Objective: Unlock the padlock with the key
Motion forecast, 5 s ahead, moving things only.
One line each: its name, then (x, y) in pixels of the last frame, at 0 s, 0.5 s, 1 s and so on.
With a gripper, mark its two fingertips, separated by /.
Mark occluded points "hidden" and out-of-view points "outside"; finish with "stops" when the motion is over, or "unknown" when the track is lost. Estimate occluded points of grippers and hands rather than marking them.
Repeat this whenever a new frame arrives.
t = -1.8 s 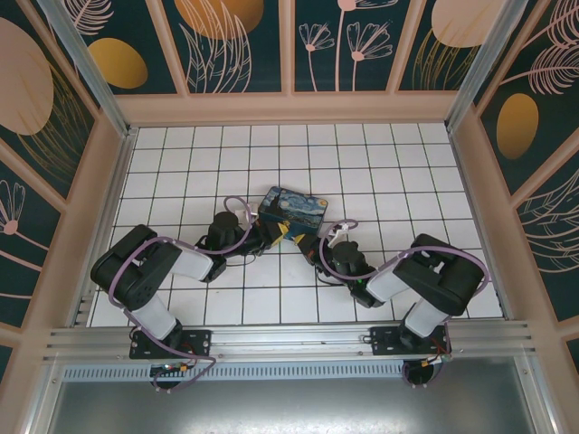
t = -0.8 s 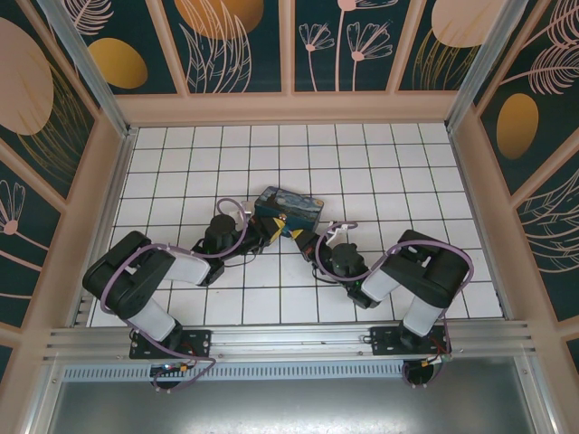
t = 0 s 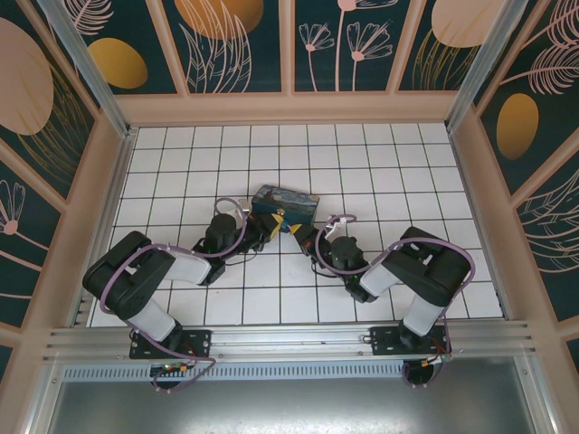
small blue padlock: (284, 227) (284, 225) (283, 223) (282, 223) (282, 223) (284, 227) (286, 234) (280, 239) (276, 236) (278, 243) (278, 244)
small silver key: (289, 229) (289, 227) (289, 225) (288, 224) (287, 224) (289, 226) (291, 236) (299, 242) (295, 246) (295, 241) (297, 238)
robot's left gripper: (282, 222)/(282, 220) (282, 222)/(282, 220) (280, 219)/(281, 218) (278, 218)/(278, 217) (278, 219)/(279, 218) (280, 225)/(281, 223) (284, 231)/(285, 229) (282, 234)/(283, 233) (280, 231)/(280, 230) (275, 244)/(276, 242) (273, 245)/(280, 236)
robot's right gripper: (293, 227)/(293, 227) (295, 225)/(295, 225) (292, 223)/(292, 223) (290, 220)/(290, 220) (292, 218)/(292, 218) (290, 218)/(290, 218) (294, 232)/(294, 232) (304, 239)/(304, 239) (301, 242)/(301, 242) (298, 234)/(298, 234) (303, 236)/(303, 236)

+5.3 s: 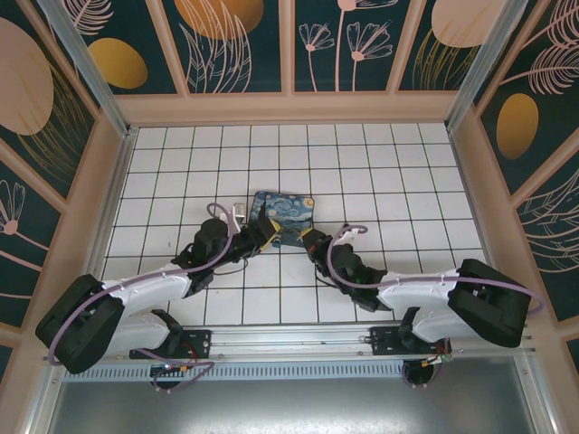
small silver key: (299, 236) (289, 229) (287, 229) (285, 229) (285, 228) (290, 221) (300, 220) (310, 221) stops
robot's left gripper: (274, 234)/(279, 227) (281, 231)/(283, 226) (281, 231)/(284, 226) (282, 231)/(284, 227) (283, 230)/(284, 229) (286, 225)/(286, 224) (299, 218)/(300, 218) (305, 225)/(305, 225) stops
robot's right gripper: (306, 231)/(306, 231) (296, 223)/(296, 223) (293, 222)/(293, 222) (291, 222)/(291, 222) (290, 222)/(290, 222) (293, 218)/(296, 224) (319, 200)/(324, 205) (313, 212)/(317, 214) (311, 217)/(314, 218) (313, 222)/(313, 223) (314, 223)/(314, 223)

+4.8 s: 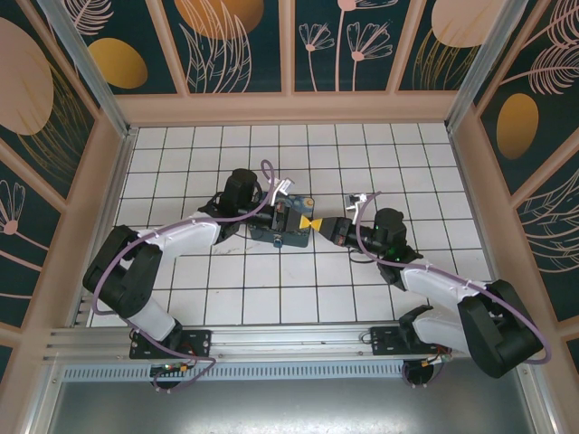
small silver key: (310, 223) (314, 221) (303, 225) (295, 219) (300, 214) stops
robot's left gripper: (308, 224)/(308, 224) (298, 217)/(305, 215) (271, 242)/(283, 242) (262, 243)/(274, 245) (267, 246)/(279, 248) (276, 240)/(287, 243) (281, 241)/(291, 242) stops
robot's right gripper: (314, 223)/(314, 223) (319, 221)/(319, 221) (306, 228)/(306, 228) (297, 217)/(297, 217) (304, 212)/(304, 212) stops

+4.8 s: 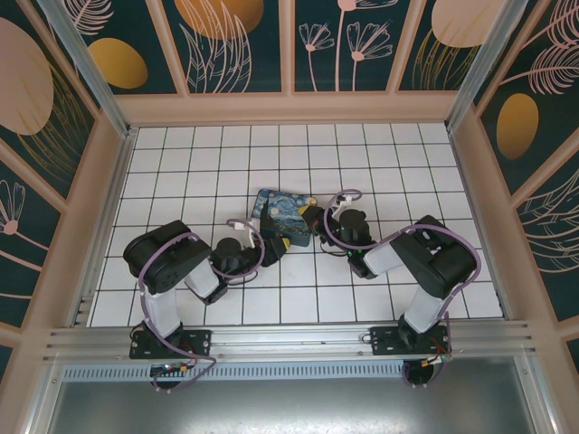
small blue padlock: (282, 243) (283, 242) (284, 241) (285, 240) (285, 239) (286, 238) (287, 237) stops
small silver key: (299, 211) (299, 211) (298, 213) (295, 222) (300, 247) (299, 245) (298, 243) (297, 241) (295, 239) stops
robot's left gripper: (281, 242)/(288, 241) (281, 243)/(289, 242) (285, 240)/(288, 240) (286, 238)/(288, 237) (285, 237)/(286, 236) (286, 235)/(287, 234) stops
robot's right gripper: (301, 210)/(301, 210) (301, 210)/(301, 210) (301, 210)/(301, 210) (300, 223)/(300, 223) (305, 248)/(305, 248) (304, 250)/(304, 250) (302, 244)/(302, 244) (303, 242)/(303, 242) (301, 239)/(301, 239) (300, 239)/(300, 239) (299, 235)/(299, 235)

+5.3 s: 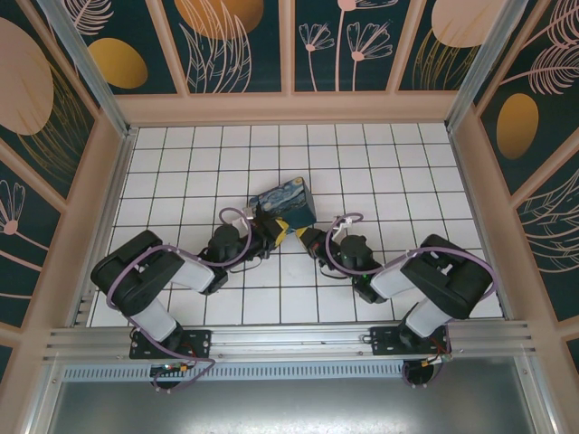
robot's right gripper: (298, 231)/(298, 231) (296, 226)/(296, 227) (296, 228)/(296, 228) (292, 226)/(292, 226) (297, 229)/(297, 229) (298, 228)/(298, 228) (299, 229)/(299, 229) (300, 233)/(300, 233) (296, 232)/(296, 232) (289, 224)/(292, 230) (294, 223)/(302, 232)

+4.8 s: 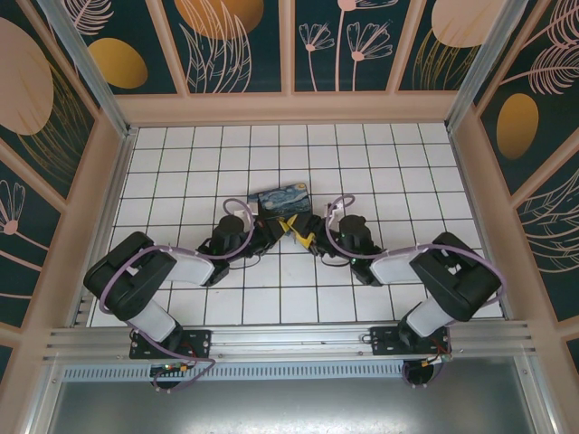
small silver key: (293, 237) (289, 242) hidden (291, 246) hidden hidden hidden hidden (304, 246) hidden hidden
robot's left gripper: (286, 229)/(287, 228) (284, 235)/(285, 234) (282, 240)/(283, 239) (285, 237)/(287, 236) (286, 236)/(288, 236) (286, 235)/(288, 234) (286, 232)/(287, 232) (281, 239)/(290, 234) (270, 226)/(285, 220) (262, 204)/(282, 199) (261, 203)/(281, 199)
robot's right gripper: (290, 221)/(296, 232) (289, 226)/(301, 229) (284, 242)/(299, 238) (293, 255)/(306, 250) (290, 249)/(303, 245) (291, 242)/(297, 240) (288, 242)/(300, 238) (290, 241)/(303, 241) (299, 221)/(311, 224) (298, 231)/(310, 232) (296, 237)/(306, 236)

